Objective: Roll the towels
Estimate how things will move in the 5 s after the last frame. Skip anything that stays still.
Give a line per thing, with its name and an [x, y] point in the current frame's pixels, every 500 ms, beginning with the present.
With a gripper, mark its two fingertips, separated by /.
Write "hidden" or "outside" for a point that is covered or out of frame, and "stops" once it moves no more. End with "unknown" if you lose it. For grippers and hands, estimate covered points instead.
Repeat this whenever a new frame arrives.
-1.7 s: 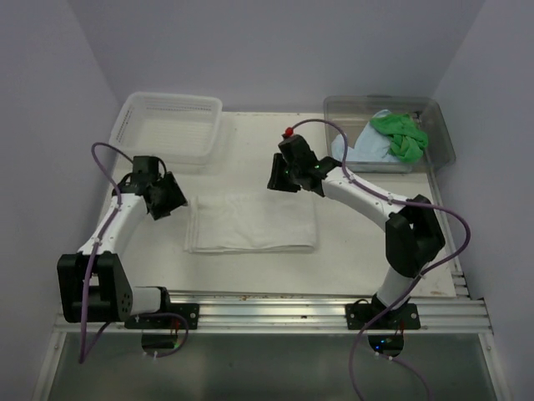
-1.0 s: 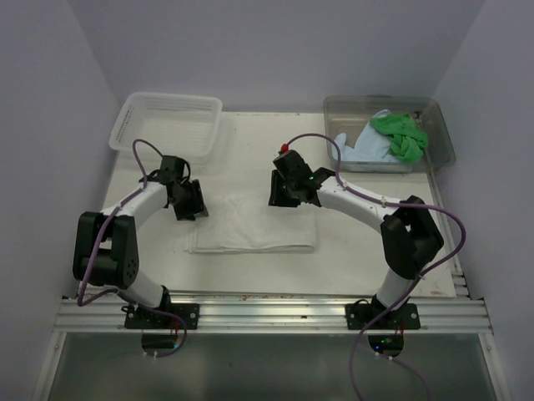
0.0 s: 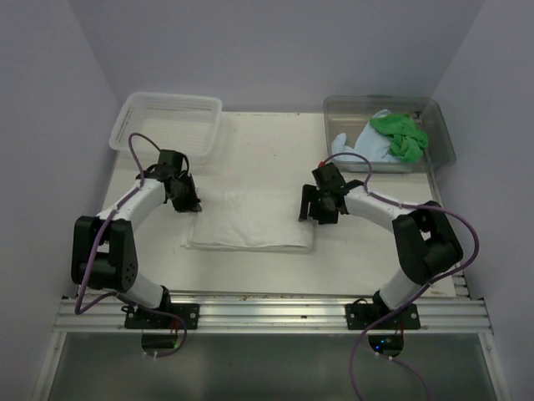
white towel: [250, 220] [249, 217] [247, 217] [245, 219] [245, 219] [246, 219] [253, 227] [268, 235] [281, 217] [279, 213] [277, 209]
robot's left gripper: [200, 209]/[200, 209] [197, 203]/[197, 203] [190, 209]/[190, 209] [177, 205]/[191, 200] [194, 210]/[205, 206] [192, 201]/[203, 197] [200, 222]/[211, 218] [230, 205]/[241, 204] [251, 170]/[263, 171] [249, 203]/[258, 203] [253, 181]/[265, 182]
robot's right gripper: [300, 219]/[318, 222] [306, 218]/[307, 218] [298, 214]/[316, 216] [294, 220]/[300, 219] [297, 229]/[300, 229] [292, 190]/[295, 191] [306, 215]/[308, 215] [318, 233]/[322, 233] [314, 235]/[318, 235] [311, 239]/[314, 239] [295, 239]/[298, 240]

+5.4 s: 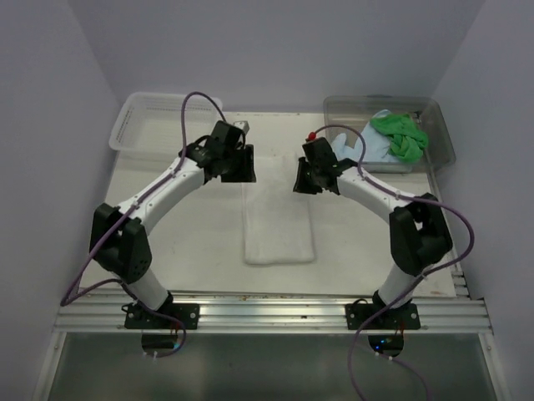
white towel: [277, 209] [277, 209] [277, 206] [276, 206] [276, 206] [276, 206] [276, 205] [276, 201] [275, 194] [275, 189] [275, 188]
robot's left gripper: [243, 181]/[256, 181] [253, 242]/[263, 243] [250, 233]/[262, 233] [234, 261]/[248, 260] [241, 259]/[252, 257] [246, 259]/[249, 259] [247, 259]/[247, 259] [249, 247]/[249, 247] [249, 219]/[249, 219] [248, 210]/[248, 210] [233, 208]/[246, 204]
robot's right gripper: [294, 190]/[297, 191] [285, 173]/[287, 173] [291, 179]/[297, 180] [303, 242]/[317, 243] [303, 251]/[316, 253] [305, 254]/[312, 255] [308, 254]/[309, 254] [309, 243]/[309, 244] [307, 224]/[307, 224] [305, 209]/[305, 209] [302, 207]/[303, 207]

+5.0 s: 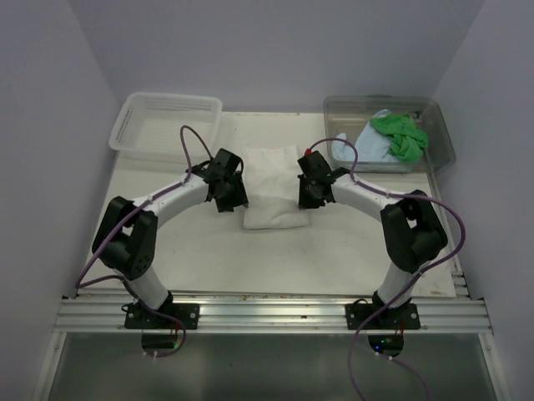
white towel: [275, 188] [275, 188] [274, 188] [273, 188] [272, 186] [272, 186] [272, 186] [272, 186] [276, 192] [281, 199] [283, 202]
robot's left gripper: [234, 209]/[246, 205] [261, 204]/[267, 203] [260, 209]/[265, 208] [257, 206]/[262, 205] [254, 202]/[259, 200] [254, 200]/[259, 199] [255, 200]/[260, 199] [255, 201]/[260, 200] [255, 200]/[260, 199] [253, 205]/[258, 204] [255, 206]/[259, 205]
robot's right gripper: [302, 207]/[303, 207] [301, 206]/[303, 207] [296, 199]/[309, 199] [292, 189]/[299, 189] [282, 204]/[288, 203] [279, 195]/[284, 194] [281, 188]/[287, 187] [278, 200]/[284, 198] [278, 203]/[283, 202] [271, 227]/[274, 226] [268, 237]/[279, 231]

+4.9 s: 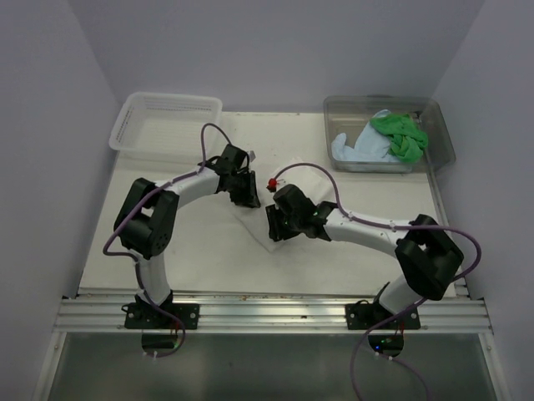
white towel: [283, 202] [285, 202] [286, 201] [286, 202] [284, 204] [284, 207] [284, 208] [285, 209] [285, 209] [279, 212] [273, 216]
robot's left gripper: [255, 206]/[259, 205] [256, 205]/[261, 204] [256, 203]/[264, 202] [244, 192]/[261, 190] [226, 203]/[243, 197] [231, 218]/[247, 208] [240, 211]/[244, 208] [241, 212]/[243, 210] [240, 213]/[242, 211] [236, 214]/[241, 211] [216, 208]/[233, 197]
robot's right gripper: [270, 236]/[278, 232] [261, 246]/[274, 228] [267, 232]/[269, 230] [266, 232]/[266, 231] [264, 236]/[264, 236] [263, 239]/[263, 239] [264, 240]/[265, 240] [248, 234]/[264, 221] [248, 240]/[261, 226] [253, 231]/[254, 231] [244, 234]/[244, 234]

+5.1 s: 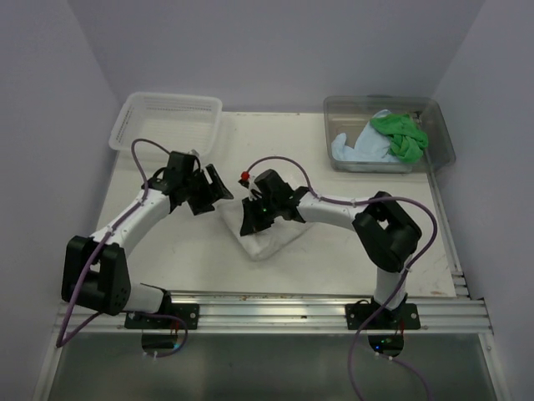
white towel: [273, 217] [274, 217] [275, 217] [276, 217] [279, 216] [280, 216] [280, 216] [281, 216] [282, 217] [284, 221] [285, 223]
robot's left gripper: [215, 208]/[232, 197] [221, 210]/[234, 202] [234, 210]/[246, 204] [241, 205]/[253, 199] [246, 210]/[257, 204] [248, 209]/[258, 203] [248, 209]/[258, 203] [247, 209]/[258, 204] [246, 211]/[257, 206] [246, 210]/[257, 204] [247, 206]/[258, 200]
robot's right gripper: [242, 234]/[243, 234] [244, 227]/[245, 227] [243, 223]/[243, 223] [244, 221]/[244, 221] [250, 215]/[259, 217] [249, 238]/[266, 230] [238, 238]/[257, 226] [248, 242]/[258, 236] [259, 242]/[260, 242] [263, 247]/[264, 246] [264, 248]/[265, 248]

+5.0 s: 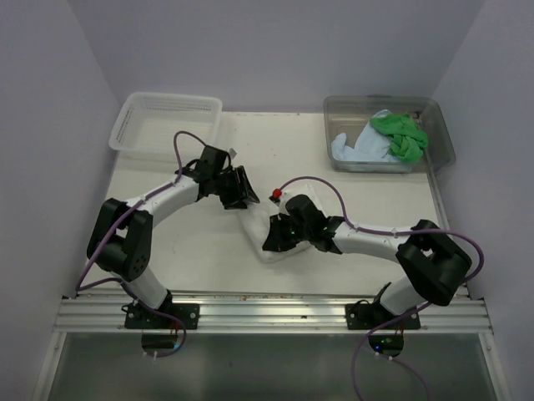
white towel: [285, 223] [288, 223] [292, 222] [296, 221] [297, 221] [298, 221] [299, 218] [298, 212] [290, 213] [288, 219] [289, 220]
robot's left gripper: [247, 206]/[258, 200] [252, 203]/[263, 198] [258, 210]/[268, 205] [260, 210]/[269, 206] [260, 211]/[269, 206] [260, 211]/[269, 206] [260, 211]/[269, 206] [247, 209]/[266, 201] [240, 216]/[260, 207] [248, 220]/[262, 211] [256, 216]/[261, 212]
robot's right gripper: [264, 248]/[265, 247] [267, 249]/[268, 249] [272, 250]/[273, 250] [275, 243]/[289, 236] [249, 249]/[261, 236] [260, 249]/[273, 232] [272, 241]/[280, 233] [276, 228]/[279, 226] [266, 229]/[269, 228] [264, 232]/[267, 231] [266, 232]/[278, 228]

